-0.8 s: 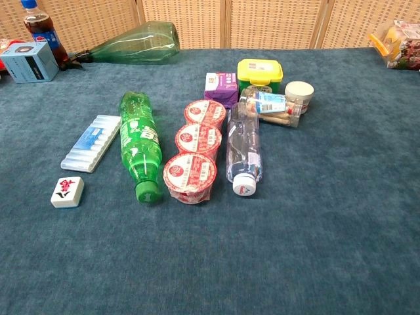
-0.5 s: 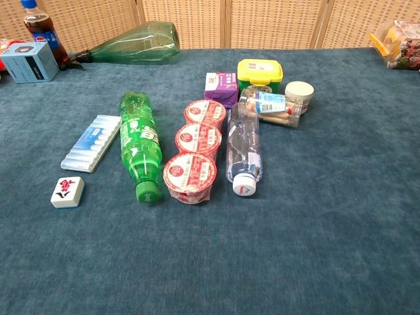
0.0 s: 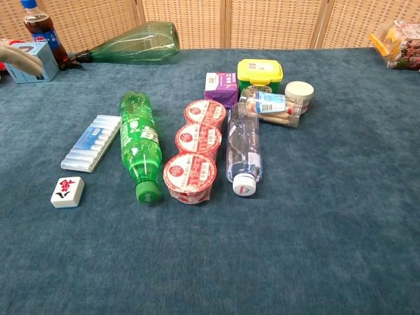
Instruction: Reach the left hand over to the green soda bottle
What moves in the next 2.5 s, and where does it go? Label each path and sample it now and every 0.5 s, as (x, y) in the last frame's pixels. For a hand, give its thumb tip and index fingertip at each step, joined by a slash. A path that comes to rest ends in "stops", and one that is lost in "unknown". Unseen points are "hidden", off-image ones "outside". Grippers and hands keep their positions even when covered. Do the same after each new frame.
green soda bottle: (140, 144) (140, 144) (140, 144) (138, 147) (131, 137) (115, 84)
white battery pack with blue label: (92, 143) (92, 143) (92, 143) (85, 145) (80, 146) (80, 146)
three-pack of red and white cups: (196, 152) (196, 152) (196, 152) (198, 152) (202, 152) (209, 152)
five-fingered robot hand: (0, 125)/(41, 74) (62, 154)/(117, 100) (101, 165)/(150, 118) (115, 171)/(151, 133) (125, 163)/(150, 130) (121, 116)/(139, 73)

